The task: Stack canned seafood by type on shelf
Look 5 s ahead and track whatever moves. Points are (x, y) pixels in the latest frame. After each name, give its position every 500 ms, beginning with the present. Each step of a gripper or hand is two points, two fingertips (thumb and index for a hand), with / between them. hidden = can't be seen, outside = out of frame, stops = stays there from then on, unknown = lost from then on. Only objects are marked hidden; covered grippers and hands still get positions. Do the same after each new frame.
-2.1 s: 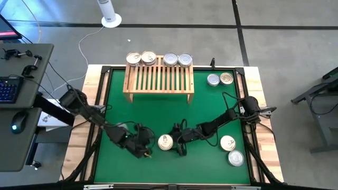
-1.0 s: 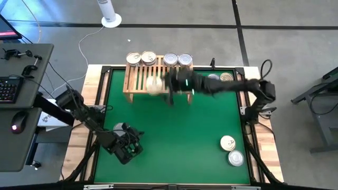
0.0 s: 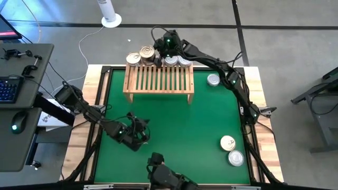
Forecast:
silver can: (121, 130) (121, 130) (121, 130) (121, 130) (121, 130) (121, 130) (121, 130) (121, 130) (122, 130) (122, 129) (142, 132)
human hand: (157, 169)/(163, 163) (158, 169)/(164, 162) (162, 169)/(168, 163) (166, 171)/(173, 164) (179, 182)/(188, 175) outside outside outside outside outside outside
robot's left gripper: (150, 120)/(150, 120) (150, 121)/(150, 121) (150, 122)/(150, 122) (151, 122)/(151, 122) (151, 122)/(151, 122) (151, 124)/(151, 124) (151, 128)/(151, 128) (153, 134)/(153, 134) (130, 141)/(130, 141) (117, 128)/(117, 128) (141, 130)/(141, 130)
robot's right gripper: (147, 60)/(150, 50) (147, 62)/(151, 51) (150, 61)/(154, 50) (153, 61)/(157, 50) (165, 62)/(169, 50) (171, 84)/(173, 70) (181, 110)/(183, 95) (179, 148)/(176, 131) (165, 150)/(163, 134) (164, 148)/(163, 132) (174, 147)/(174, 132)

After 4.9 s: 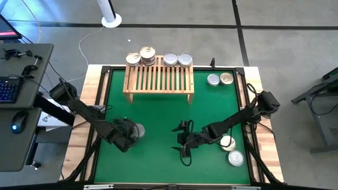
silver can: (137, 131) (163, 135) stops
robot's left gripper: (135, 129)/(135, 129) (156, 134)/(156, 134) (153, 135)/(155, 140) (159, 132)/(161, 143) (162, 130)/(163, 141) (162, 129)/(164, 139) (162, 130)/(163, 141) (158, 134)/(160, 145) stops
robot's right gripper: (171, 147)/(171, 132) (175, 144)/(175, 130) (173, 142)/(173, 129) (171, 141)/(170, 127) (172, 142)/(171, 128) (167, 142)/(166, 129) (168, 140)/(168, 129) (171, 139)/(171, 129) (167, 141)/(167, 128) (165, 141)/(164, 129) (169, 142)/(168, 130)

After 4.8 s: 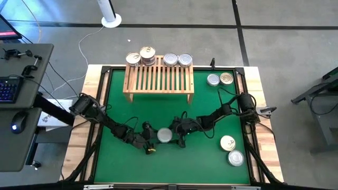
robot's right gripper: (167, 142)/(166, 130) (170, 143)/(170, 131) (170, 141)/(170, 128) (166, 141)/(165, 128) (170, 139)/(169, 126) (172, 138)/(172, 126) (168, 140)/(167, 127) (169, 140)/(168, 129) (172, 140)/(172, 130) (168, 140)/(167, 127) (165, 139)/(163, 126)

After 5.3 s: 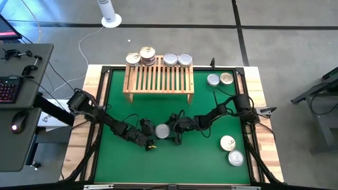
silver can: (162, 131) (162, 132) (165, 135) (169, 134) (173, 134) (172, 134) stops
robot's right gripper: (164, 140)/(162, 127) (164, 139)/(163, 128) (167, 141)/(167, 130) (176, 140)/(177, 128) (177, 140)/(178, 129) (178, 139)/(178, 125) (172, 141)/(171, 127) (170, 141)/(169, 127) (170, 141)/(169, 128) (169, 141)/(168, 128) (173, 140)/(172, 129)

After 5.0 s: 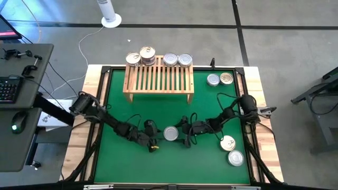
robot's right gripper: (174, 141)/(173, 129) (180, 141)/(180, 129) (178, 143)/(177, 131) (174, 146)/(172, 134) (173, 144)/(172, 132) (173, 143)/(172, 132) (174, 140)/(173, 131) (170, 141)/(169, 129) (168, 141)/(167, 128) stops

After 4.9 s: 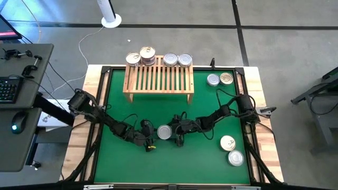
robot's left gripper: (160, 128)/(162, 135) (159, 132)/(160, 139) (158, 133)/(159, 139) (157, 133)/(159, 140) (159, 130)/(161, 137) (160, 128)/(161, 135) (160, 127)/(162, 134) (160, 127)/(162, 134) (160, 127)/(162, 134) (159, 130)/(160, 136) (156, 133)/(158, 140)
robot's right gripper: (165, 140)/(164, 128) (169, 140)/(169, 129) (171, 139)/(171, 130) (171, 140)/(171, 128) (167, 139)/(166, 127) (166, 140)/(164, 127) (166, 142)/(164, 129) (165, 141)/(163, 128) (165, 142)/(163, 129) (165, 142)/(163, 129) (169, 141)/(167, 129)

